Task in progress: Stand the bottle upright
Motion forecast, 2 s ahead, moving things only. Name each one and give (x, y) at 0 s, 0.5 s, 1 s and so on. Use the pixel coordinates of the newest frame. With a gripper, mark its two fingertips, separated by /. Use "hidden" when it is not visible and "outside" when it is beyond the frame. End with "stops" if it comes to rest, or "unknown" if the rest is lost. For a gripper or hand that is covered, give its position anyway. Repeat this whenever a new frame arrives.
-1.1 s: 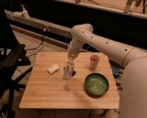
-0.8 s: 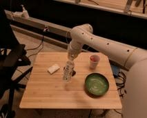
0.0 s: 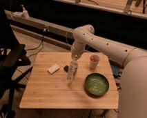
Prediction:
clear plastic bottle with white label: (73, 70) (77, 69) (80, 67) (83, 67) (84, 66)
robot's right gripper: (76, 60)/(75, 60) (80, 60)/(79, 60) (83, 59)/(82, 58) (89, 58)/(81, 58) (93, 59)/(79, 57)

